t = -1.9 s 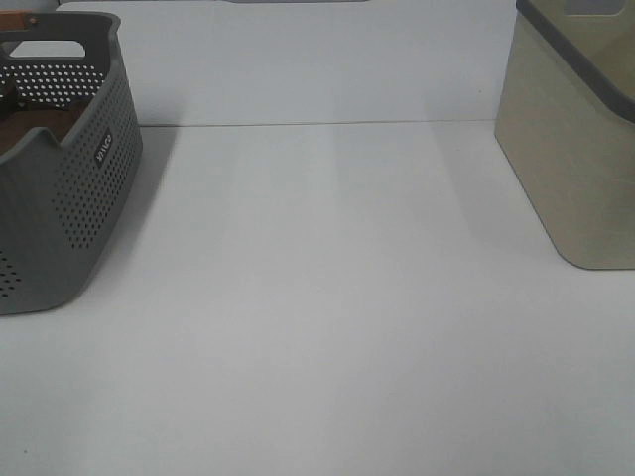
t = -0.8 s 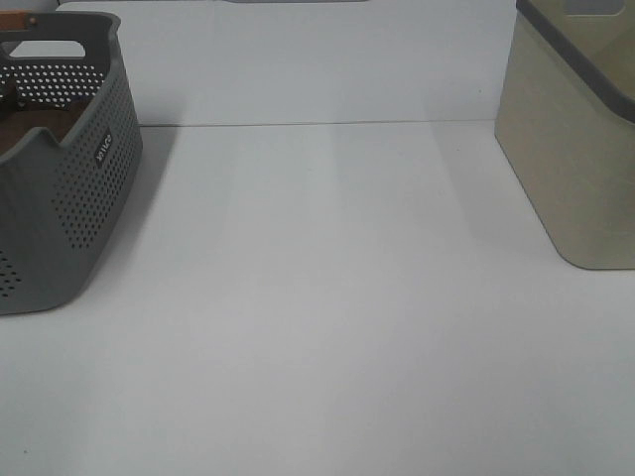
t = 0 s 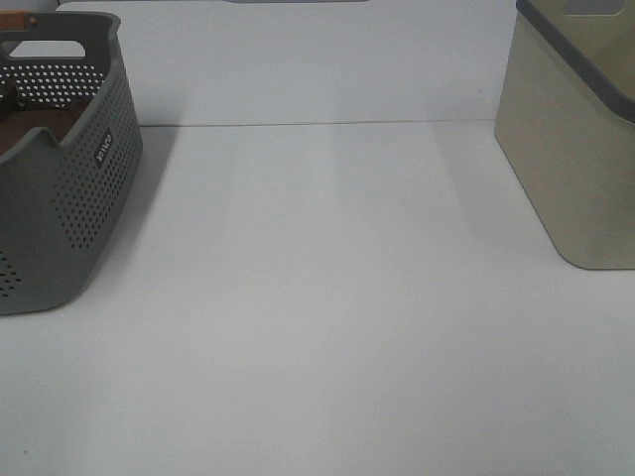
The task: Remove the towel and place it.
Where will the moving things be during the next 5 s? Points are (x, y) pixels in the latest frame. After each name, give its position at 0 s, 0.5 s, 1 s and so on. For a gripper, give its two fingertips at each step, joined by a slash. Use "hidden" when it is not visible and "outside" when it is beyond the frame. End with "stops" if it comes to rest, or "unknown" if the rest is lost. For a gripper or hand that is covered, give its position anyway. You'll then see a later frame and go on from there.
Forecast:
left gripper: outside outside outside outside outside outside outside outside (0, 34)/(32, 36) (0, 76)/(43, 71) (0, 96)/(36, 91)

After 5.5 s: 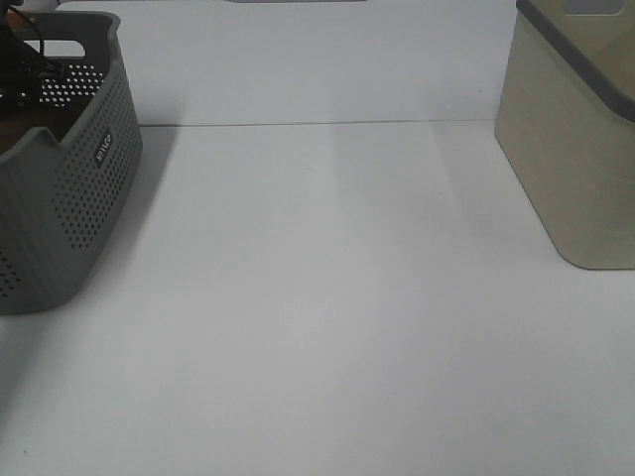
brown towel: (35, 124) (35, 124) (35, 123) (34, 119) (34, 97) (40, 73) (66, 66) (133, 74) (215, 90) (250, 95) (255, 95)
left gripper: (0, 117)/(28, 113) (1, 115)/(20, 112) (2, 112)/(13, 111) (1, 97)/(7, 96) outside outside outside outside outside outside outside
right gripper: outside outside outside outside outside outside outside (594, 250)/(597, 236) (514, 186)/(518, 172) (460, 126)/(466, 114) (392, 150)/(402, 138)

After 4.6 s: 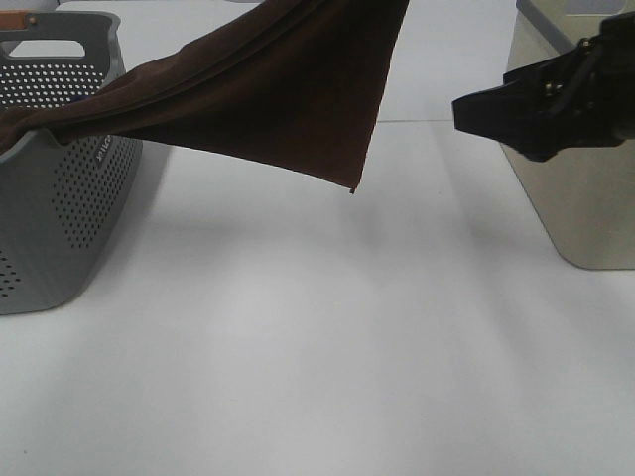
brown towel: (253, 95) (255, 95) (255, 95) (250, 99) (273, 99) (297, 88) (344, 82) (391, 122) (360, 135) (334, 104) (327, 80)
right gripper: (454, 117)/(460, 105) (376, 158)/(387, 146) (335, 143)/(349, 134) (347, 136)/(350, 130) (377, 117)/(380, 111) (414, 129)/(418, 123) outside outside outside outside outside

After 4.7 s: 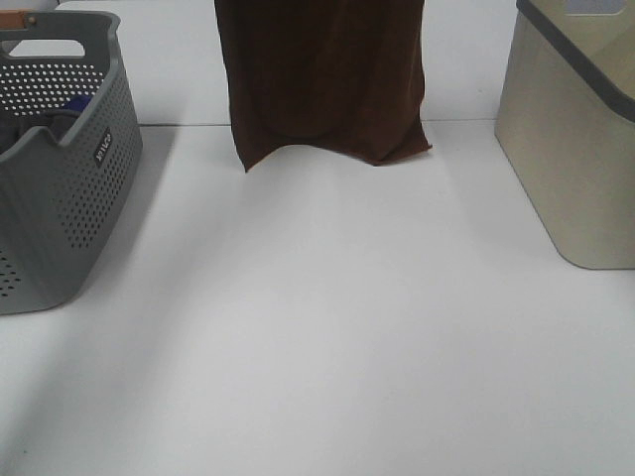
brown towel: (323, 75) (330, 84) (336, 93) (343, 105) (352, 165) (343, 240) (334, 273) (329, 304) (329, 328) (331, 333) (331, 333)
left gripper: outside outside outside outside (169, 129)/(179, 128) (96, 240)/(109, 238) (92, 323)/(107, 320) (92, 388)/(108, 385) (89, 415)/(135, 431) (58, 377)/(166, 427) (84, 286)/(179, 314)
right gripper: outside outside outside outside (474, 129)/(482, 130) (540, 265)/(551, 270) (566, 342)/(579, 349) (582, 397)/(596, 405) (562, 400)/(600, 406) (539, 387)/(627, 387) (522, 312)/(592, 310)

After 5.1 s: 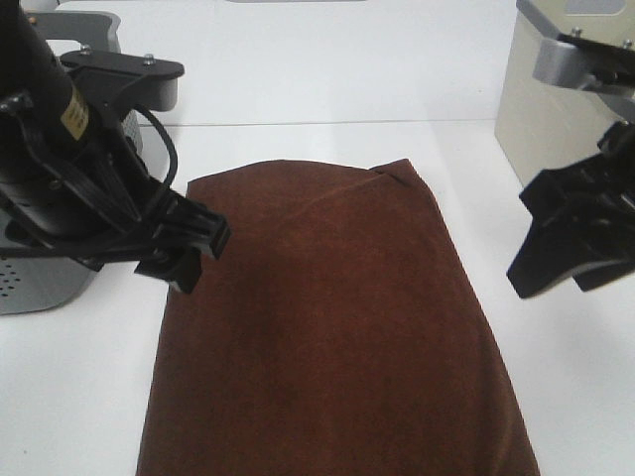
brown towel: (331, 333) (331, 333) (331, 333) (331, 333) (331, 333) (331, 333) (332, 330) (333, 328) (333, 326) (329, 320) (321, 310)
left gripper: (94, 271)/(186, 293) (130, 195)/(207, 201) (170, 152)/(235, 154) (202, 157)/(259, 160) (205, 159)/(261, 162) (205, 159)/(261, 162) (205, 162)/(259, 165) (205, 173)/(252, 175) (205, 185)/(244, 185) (217, 165)/(245, 165) (237, 125)/(252, 124)
right gripper: (517, 292)/(583, 290) (447, 160)/(502, 156) (402, 134)/(446, 130) (408, 159)/(445, 155) (406, 173)/(434, 172) (416, 166)/(429, 166) (429, 147)/(434, 147) (432, 144)/(437, 144) (435, 140)/(440, 140) (437, 127)/(442, 127) (438, 108)/(443, 108)

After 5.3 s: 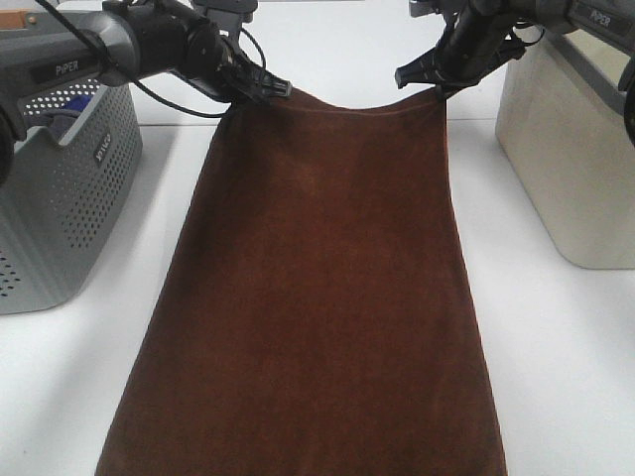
brown towel: (317, 305) (316, 280) (313, 282) stops
right gripper: (439, 97)/(443, 97) (440, 80)/(445, 80) (424, 81)/(459, 77) (413, 71)/(464, 64) (406, 52)/(457, 43) outside outside outside (622, 238)/(633, 240) outside outside

